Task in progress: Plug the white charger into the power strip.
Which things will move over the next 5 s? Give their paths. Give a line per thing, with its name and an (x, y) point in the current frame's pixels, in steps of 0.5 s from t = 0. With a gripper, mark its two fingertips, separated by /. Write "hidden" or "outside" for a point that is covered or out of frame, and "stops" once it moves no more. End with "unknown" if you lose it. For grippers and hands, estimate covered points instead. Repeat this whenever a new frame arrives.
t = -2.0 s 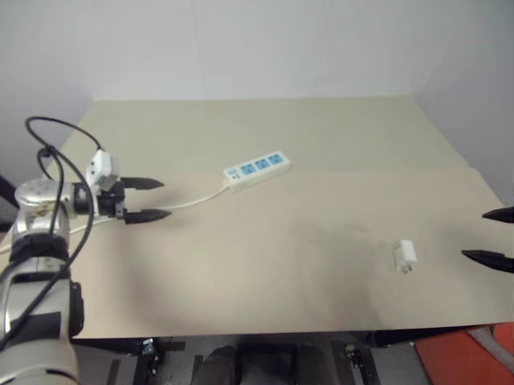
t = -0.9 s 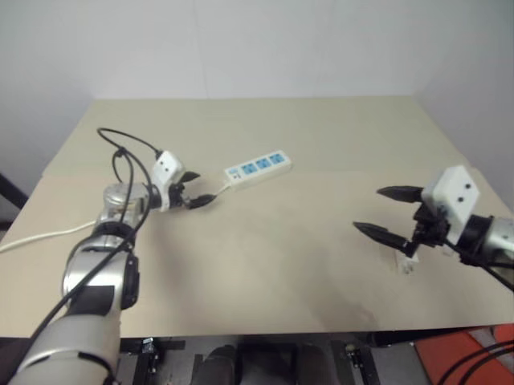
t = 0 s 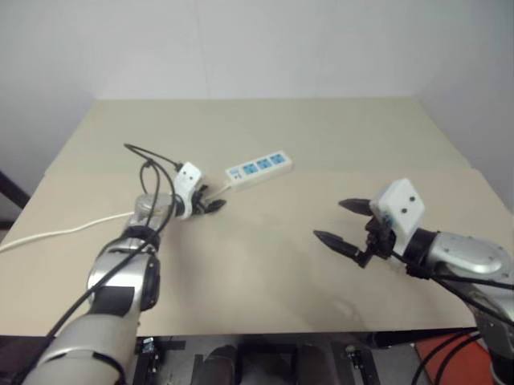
white power strip: (258, 170) (254, 170) (258, 176) (257, 197) (254, 208) stops
left gripper: (208, 186)/(226, 201) (218, 195)/(220, 198) (224, 203)/(226, 207) (211, 216)/(214, 222) (205, 225)/(208, 231) (205, 215)/(209, 234) (209, 202)/(216, 230) (222, 201)/(233, 226) (230, 201)/(242, 225) stops

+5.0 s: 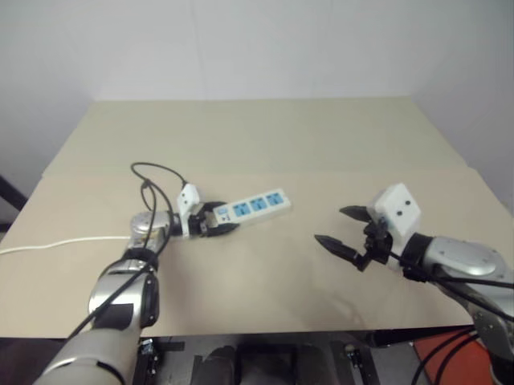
white power strip: (253, 209) (256, 214) (262, 228) (264, 233) (264, 233) (264, 233) (264, 233) (264, 233) (264, 233) (264, 235) (263, 238)
white charger: hidden (406, 255) (406, 255) (410, 257) (410, 257) (410, 257) (410, 257) (412, 257) (386, 236) (328, 210) (269, 216)
left gripper: (228, 203)/(240, 225) (231, 207)/(243, 229) (237, 216)/(244, 241) (242, 219)/(247, 245) (243, 220)/(247, 246) (243, 220)/(246, 246) (242, 220)/(245, 246) (240, 220)/(244, 246) (240, 220)/(244, 247) (239, 221)/(243, 248) (239, 223)/(243, 251)
right gripper: (339, 210)/(314, 236) (345, 211)/(320, 236) (448, 201)/(410, 212) (418, 213)/(403, 216) (418, 225)/(392, 231) (421, 240)/(394, 246) (414, 242)/(396, 249) (405, 245)/(398, 251) (379, 224)/(373, 231) (321, 198)/(316, 208) (263, 203)/(259, 217)

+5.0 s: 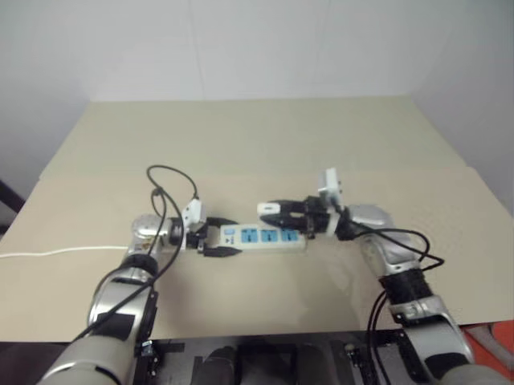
white charger: (269, 216) (254, 215) (247, 221) (246, 223) (243, 225) (247, 229) stops
right gripper: (263, 203)/(259, 217) (248, 203)/(245, 217) (243, 209)/(239, 222) (241, 210)/(238, 225) (239, 213)/(235, 227) (244, 217)/(240, 232) (245, 219)/(241, 233) (244, 220)/(240, 234) (259, 209)/(252, 237) (266, 208)/(260, 237) (274, 211)/(268, 239)

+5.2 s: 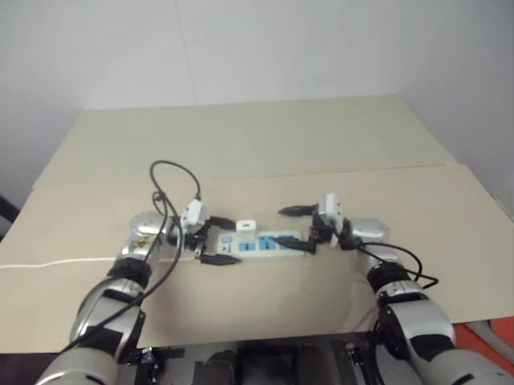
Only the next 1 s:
left gripper: (240, 229)/(242, 261) (206, 217)/(202, 251) (194, 215)/(190, 249)
right gripper: (277, 212)/(271, 239) (333, 193)/(332, 228) (356, 205)/(358, 242)

